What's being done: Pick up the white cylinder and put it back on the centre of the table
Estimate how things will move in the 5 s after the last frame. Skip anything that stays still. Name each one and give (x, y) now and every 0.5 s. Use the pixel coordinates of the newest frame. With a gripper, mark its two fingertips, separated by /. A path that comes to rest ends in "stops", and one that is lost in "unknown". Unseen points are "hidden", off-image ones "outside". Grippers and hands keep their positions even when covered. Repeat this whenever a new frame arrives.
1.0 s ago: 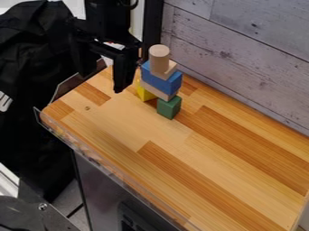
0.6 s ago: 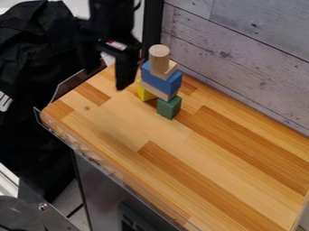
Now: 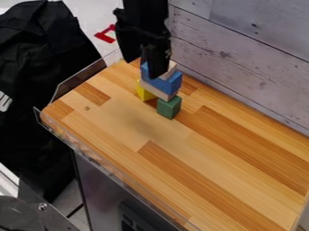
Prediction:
pale wooden cylinder: (159, 58) (159, 58) (159, 58) (160, 60) (161, 58) (153, 44) (140, 93) (152, 138) (173, 155) (187, 160) (193, 161)
black robot gripper: (131, 60)/(157, 76) (135, 56)/(163, 72) (140, 52)/(168, 68) (146, 62)/(166, 73) (147, 65)/(167, 71) (139, 47)/(159, 58) (124, 95)/(145, 109) (137, 137)/(156, 154) (159, 151)/(177, 171) (173, 157)/(189, 177) (179, 162)/(196, 184)

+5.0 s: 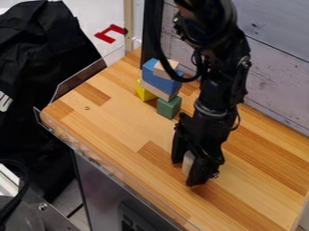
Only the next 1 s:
black robot gripper: (179, 162)/(196, 184) (166, 117)/(191, 142) (150, 79)/(180, 99)

